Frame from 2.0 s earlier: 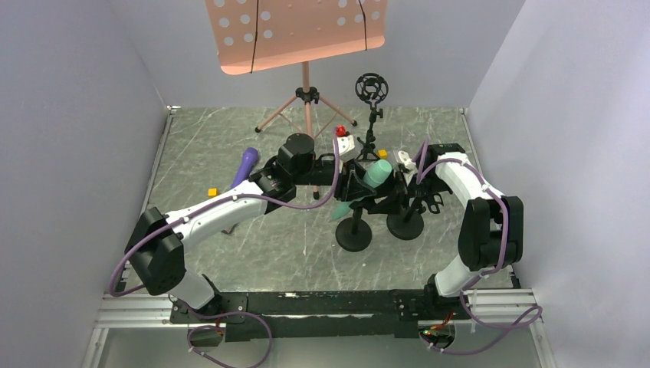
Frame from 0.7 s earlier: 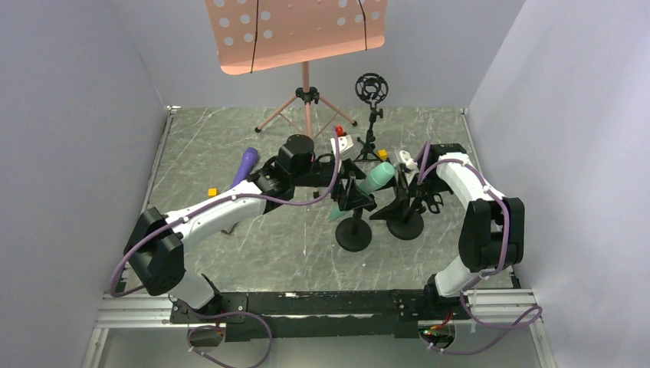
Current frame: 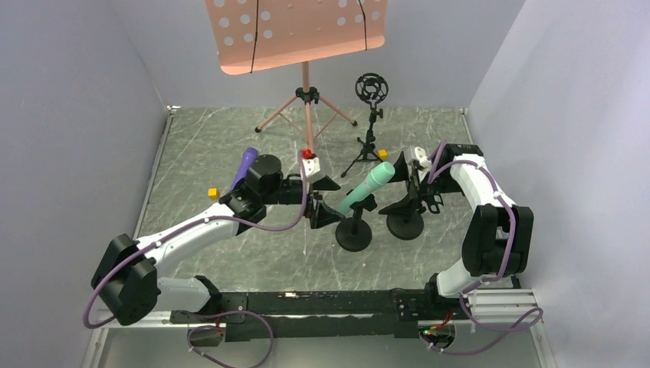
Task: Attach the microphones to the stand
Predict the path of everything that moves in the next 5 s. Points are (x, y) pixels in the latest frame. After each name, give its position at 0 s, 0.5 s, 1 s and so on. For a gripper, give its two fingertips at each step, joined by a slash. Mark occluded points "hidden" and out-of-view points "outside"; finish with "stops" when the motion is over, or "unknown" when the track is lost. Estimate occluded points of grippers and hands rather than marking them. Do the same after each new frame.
green microphone: (364, 189) (364, 189) (364, 189) (350, 187) (281, 161) (222, 138) (189, 122) (180, 114) stops
black round-base microphone stand: (354, 226) (354, 226) (354, 226) (341, 227) (284, 204) (235, 183) (210, 167) (204, 157) stops
robot's left gripper: (340, 189)/(345, 217) (361, 192)/(364, 219) (363, 196)/(365, 208) (352, 197)/(355, 209) (276, 167)/(287, 175) (220, 153)/(234, 155) (187, 131)/(201, 130) (181, 117)/(194, 115) (173, 122)/(201, 119) (156, 144)/(188, 134) (202, 181)/(228, 178)
robot's right gripper: (379, 211)/(375, 183) (379, 211)/(376, 183) (379, 211)/(376, 183) (379, 211)/(376, 183) (379, 211)/(376, 183) (379, 211)/(376, 183) (379, 211)/(376, 183) (379, 211)/(376, 183) (380, 211)/(377, 183) (382, 212)/(379, 183) (394, 182)/(404, 153)

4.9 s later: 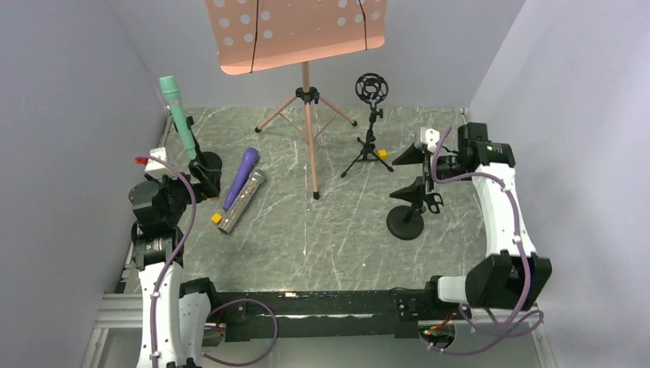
black round-base microphone stand: (410, 217) (410, 217) (410, 217) (410, 217) (407, 217) (384, 221) (361, 224) stops
robot's left gripper: (190, 175)/(219, 171) (216, 190)/(240, 190) (222, 193)/(245, 194) (222, 195)/(245, 195) (221, 195)/(244, 196) (221, 195)/(245, 196) (224, 196)/(246, 197) (233, 202)/(256, 203) (230, 185)/(257, 187) (228, 161)/(254, 164) (234, 161)/(251, 164)
robot's right gripper: (390, 194)/(392, 164) (404, 170)/(425, 149) (405, 186)/(423, 161) (410, 204)/(419, 186) (417, 202)/(421, 193) (401, 199)/(403, 195) (360, 208)/(360, 203) (352, 198)/(355, 169) (384, 185)/(400, 160) (391, 177)/(409, 160) (390, 178)/(407, 160)

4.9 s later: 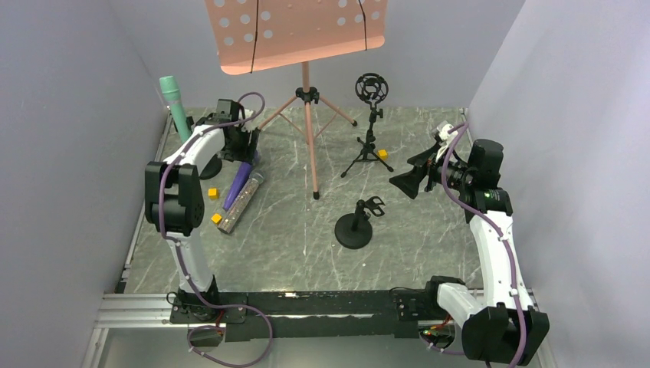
purple microphone: (242, 176) (241, 177) (239, 175) (237, 175) (247, 211) (256, 217) (278, 206) (325, 176) (366, 158) (380, 154) (388, 155)
robot's left gripper: (234, 160)/(252, 163) (237, 169)/(250, 171) (239, 170)/(246, 172) (236, 163)/(244, 164) (248, 202)/(256, 204) (252, 211)/(258, 215) (264, 199)/(269, 204) (328, 159)/(334, 165) (378, 152)/(384, 158) (383, 145)/(390, 151) (367, 148)/(388, 167)
robot's right gripper: (390, 178)/(408, 160) (389, 179)/(406, 162) (389, 179)/(406, 163) (392, 180)/(408, 163) (398, 187)/(414, 166) (401, 188)/(416, 161) (384, 199)/(392, 170) (373, 204)/(375, 174) (368, 196)/(372, 171) (368, 191)/(369, 177) (377, 188)/(378, 178)

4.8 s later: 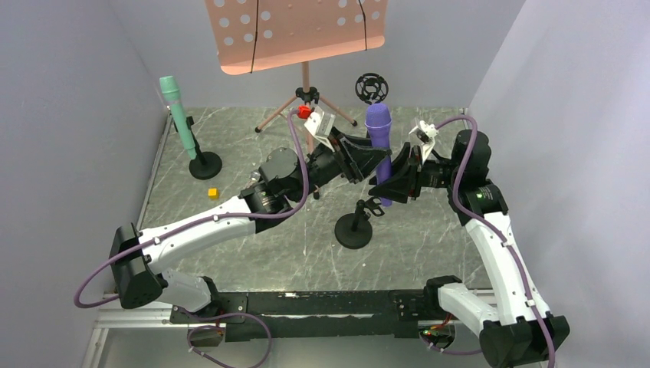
black round-base microphone stand: (356, 225) (356, 225) (356, 225) (356, 225) (356, 225) (356, 225) (336, 233) (326, 236) stops
purple microphone: (381, 151) (398, 159) (401, 172) (401, 172) (401, 172) (401, 172) (401, 172) (393, 176) (374, 183) (359, 188) (360, 192)
robot's left gripper: (383, 144)/(390, 149) (327, 171)/(346, 199) (325, 209)/(335, 236) (353, 197)/(357, 219) (361, 198)/(364, 214) (363, 206)/(364, 208) (341, 216)/(341, 219) (322, 213)/(326, 225) (301, 194)/(316, 224) (346, 192)/(359, 214) (362, 178)/(372, 195)
robot's right gripper: (369, 189)/(369, 180) (388, 190)/(391, 180) (395, 202)/(399, 193) (396, 203)/(400, 194) (396, 203)/(400, 194) (396, 203)/(400, 194) (396, 202)/(400, 194) (395, 204)/(399, 195) (370, 224)/(370, 213) (362, 218)/(361, 207) (363, 224)/(362, 214)

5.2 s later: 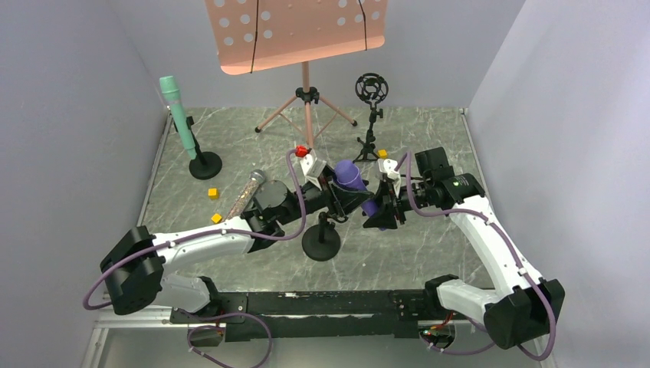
purple microphone: (361, 193) (351, 193) (307, 192) (292, 198) (296, 197) (306, 193) (315, 190) (318, 188) (320, 187) (319, 190) (323, 192)
robot's left gripper: (368, 184)/(373, 191) (364, 184)/(369, 193) (315, 182)/(321, 194) (300, 188)/(307, 199) (305, 187)/(312, 198) (316, 184)/(324, 195) (324, 179)/(331, 190) (327, 176)/(334, 187) (328, 178)/(336, 188) (326, 179)/(332, 189) (331, 185)/(337, 195)
robot's right gripper: (363, 225)/(362, 214) (364, 233)/(361, 205) (367, 230)/(366, 197) (356, 210)/(356, 207) (344, 209)/(344, 208) (342, 214)/(341, 213) (342, 217)/(341, 211) (342, 221)/(341, 212) stops

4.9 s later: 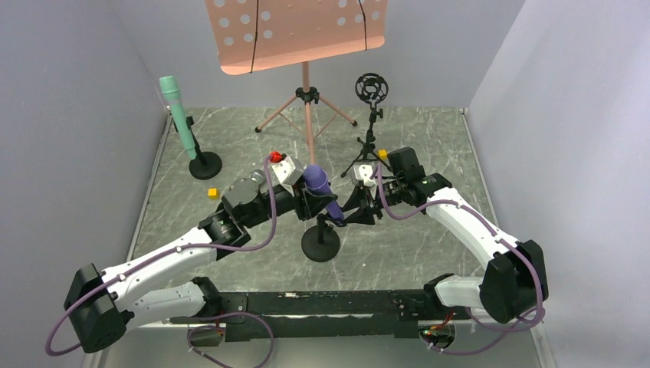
black round-base microphone stand: (322, 237) (320, 237) (319, 237) (318, 237) (316, 238) (316, 238) (316, 238) (316, 238) (336, 229) (381, 211) (444, 172)
purple microphone: (323, 191) (324, 195) (326, 200) (327, 205) (327, 211) (326, 213) (326, 213) (326, 213) (343, 205) (379, 186) (451, 141)
robot's left gripper: (330, 185)/(337, 195) (330, 189)/(336, 198) (332, 194)/(337, 202) (333, 202)/(338, 210) (328, 202)/(337, 216) (305, 202)/(321, 224) (273, 220)/(293, 234) (264, 225)/(284, 235) stops
robot's right gripper: (343, 223)/(341, 211) (351, 226)/(348, 207) (356, 226)/(353, 205) (356, 227)/(352, 204) (356, 231)/(352, 205) (352, 230)/(350, 203) (335, 231)/(335, 204) (327, 233)/(327, 208) (326, 227)/(326, 214) (372, 198)/(376, 187) (448, 143)/(458, 139)

